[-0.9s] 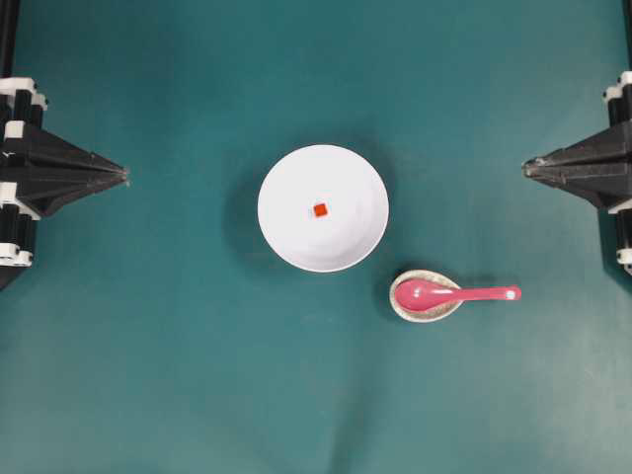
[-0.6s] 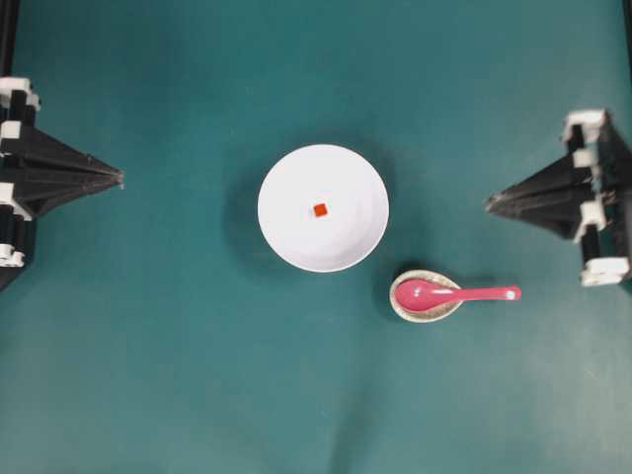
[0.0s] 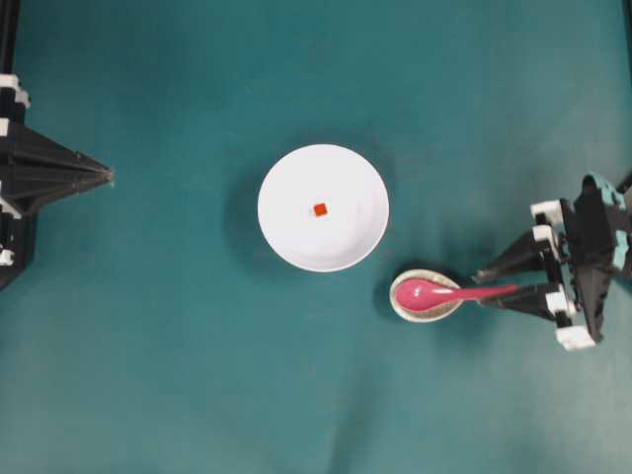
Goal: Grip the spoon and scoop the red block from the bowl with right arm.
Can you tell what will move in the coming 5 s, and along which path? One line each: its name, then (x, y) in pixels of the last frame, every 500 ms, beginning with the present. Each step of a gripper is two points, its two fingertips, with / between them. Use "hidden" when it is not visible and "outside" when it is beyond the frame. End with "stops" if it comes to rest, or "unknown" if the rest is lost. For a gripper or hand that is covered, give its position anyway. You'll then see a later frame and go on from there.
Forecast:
pink spoon: (455, 294) (455, 294) (455, 294) (442, 286) (409, 256) (382, 213) (371, 210) (359, 208) (332, 200) (340, 204) (364, 213)
small red block: (320, 210) (320, 210) (320, 210) (320, 210) (320, 210) (320, 210) (320, 210) (310, 206) (300, 219) hidden (336, 210)
right gripper: (475, 276)/(479, 301) (481, 279)/(483, 302) (473, 282)/(475, 304) (465, 277)/(466, 297) (440, 252)/(439, 270) (411, 210)/(408, 224) (393, 202)/(390, 214) (378, 200)/(375, 212) (355, 194)/(352, 206) (362, 198)/(359, 210) (384, 206)/(381, 218)

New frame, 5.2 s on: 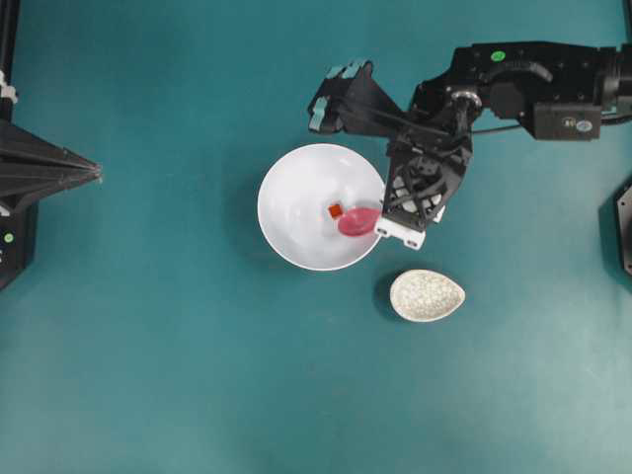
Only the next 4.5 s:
pink spoon: (374, 217) (374, 208) (355, 206) (336, 204) (319, 206) (321, 201) (337, 198) (352, 172) (351, 163) (351, 162)
small red block: (336, 210) (332, 211) (316, 211) (296, 211) (279, 203) (282, 196) (300, 192) (318, 166) (320, 155) (319, 154)
right gripper: (393, 209)/(390, 221) (391, 200)/(388, 212) (370, 200)/(367, 211) (351, 197)/(348, 209) (338, 200)/(334, 212) (343, 197)/(340, 210) (363, 197)/(359, 210) (383, 177)/(379, 190) (390, 166)/(384, 181) (389, 166)/(383, 181)

